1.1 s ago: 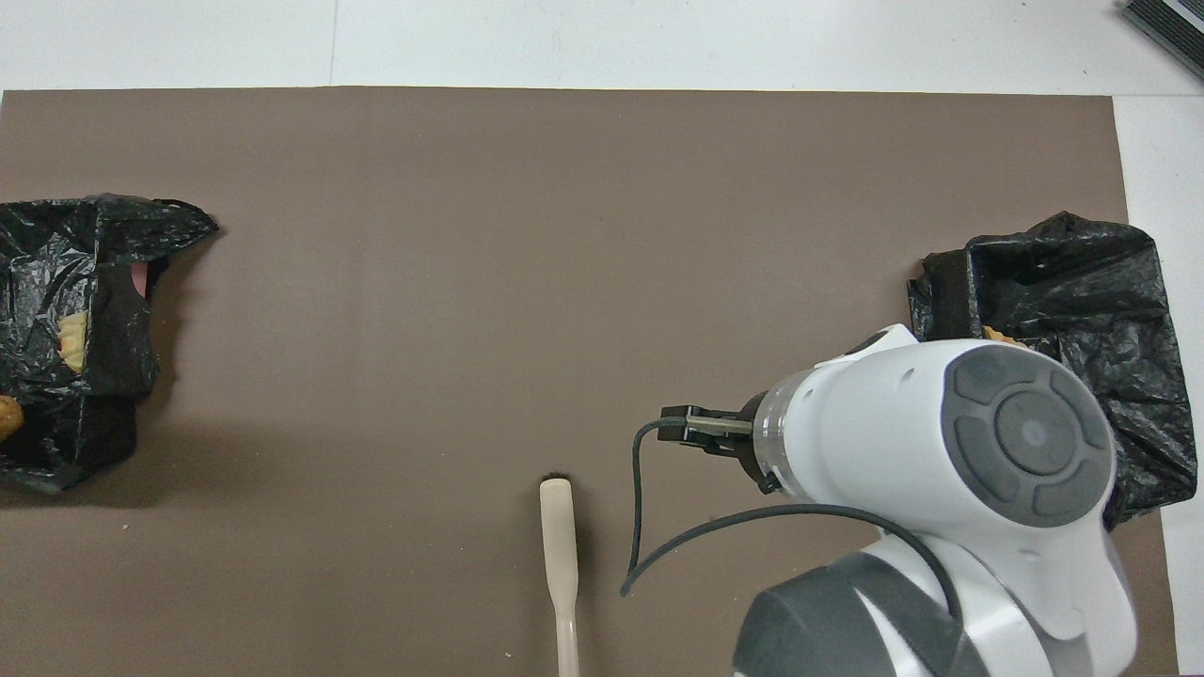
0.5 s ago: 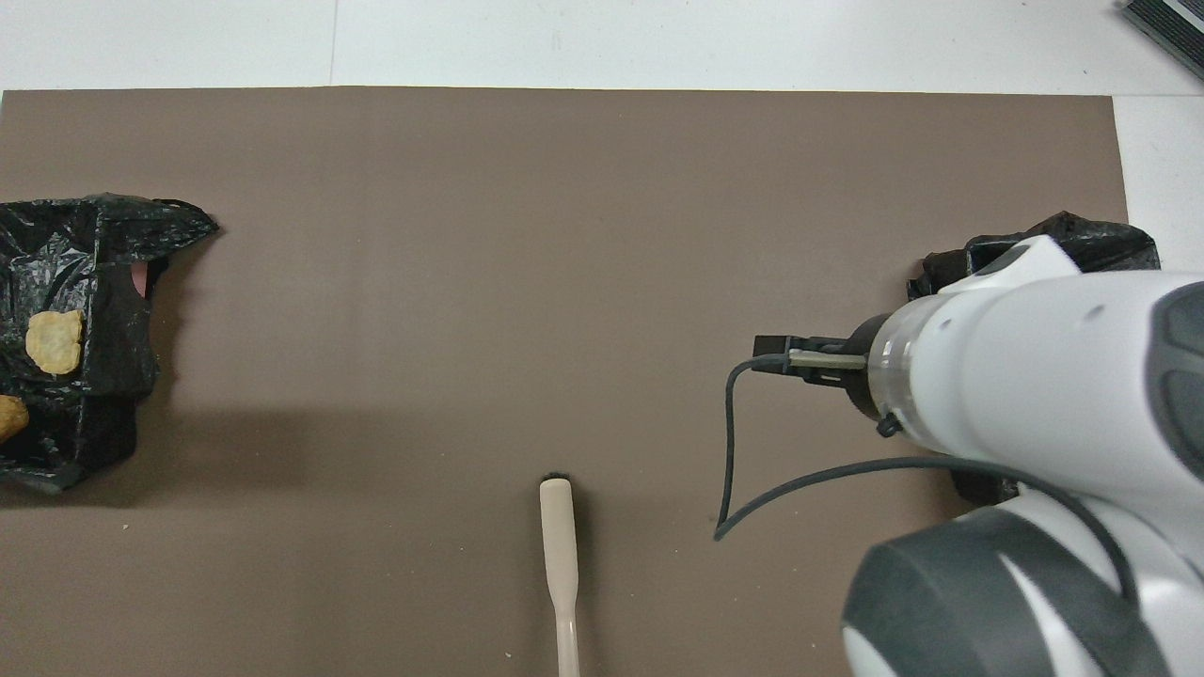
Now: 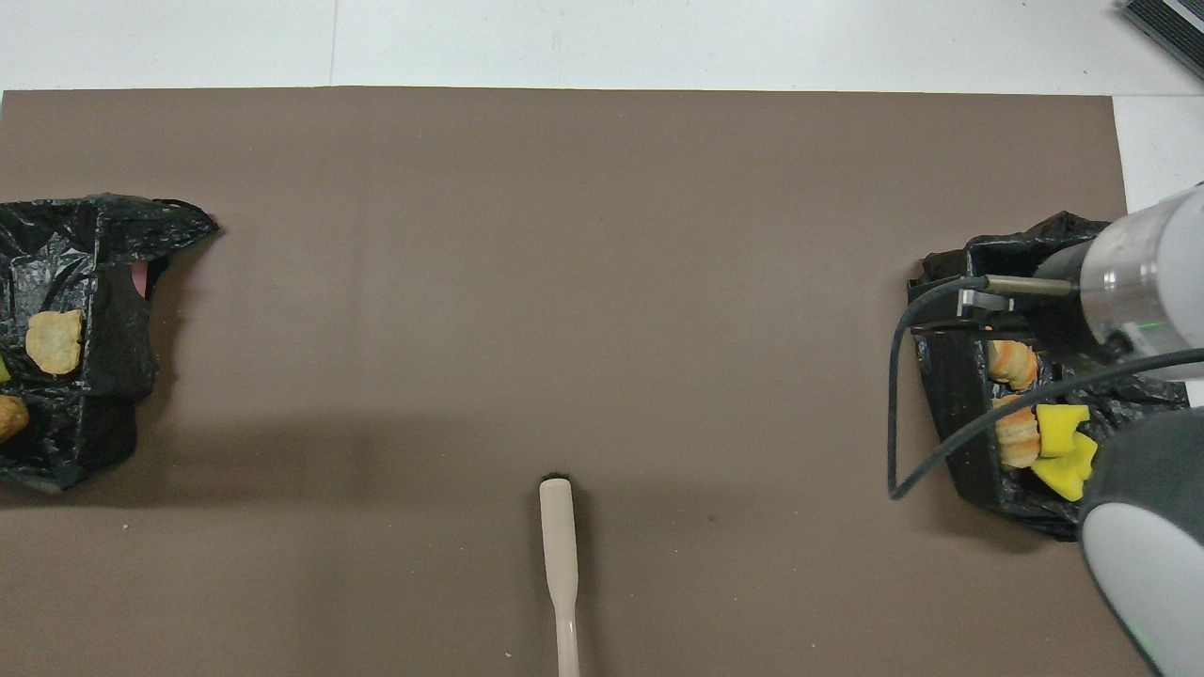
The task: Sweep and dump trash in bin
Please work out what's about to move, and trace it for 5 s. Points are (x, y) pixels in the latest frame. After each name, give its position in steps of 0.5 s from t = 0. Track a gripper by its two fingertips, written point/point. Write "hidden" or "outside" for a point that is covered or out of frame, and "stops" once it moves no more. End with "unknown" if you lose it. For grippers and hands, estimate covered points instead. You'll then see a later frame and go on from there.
beige dustpan: hidden (8, 354) (123, 298) (258, 282) (394, 276) (523, 278) (566, 288) stops
robot's left gripper: outside outside outside (188, 392)/(157, 384) (376, 382)/(347, 378) (531, 383)/(505, 384) (579, 385)/(556, 386) (567, 342)/(496, 357) (419, 246)/(343, 268) (270, 244)/(183, 254) (128, 270)/(37, 269)
robot's right gripper: (1028, 338)/(917, 322) (1091, 341)/(977, 321) (1133, 338)/(1022, 319) stops

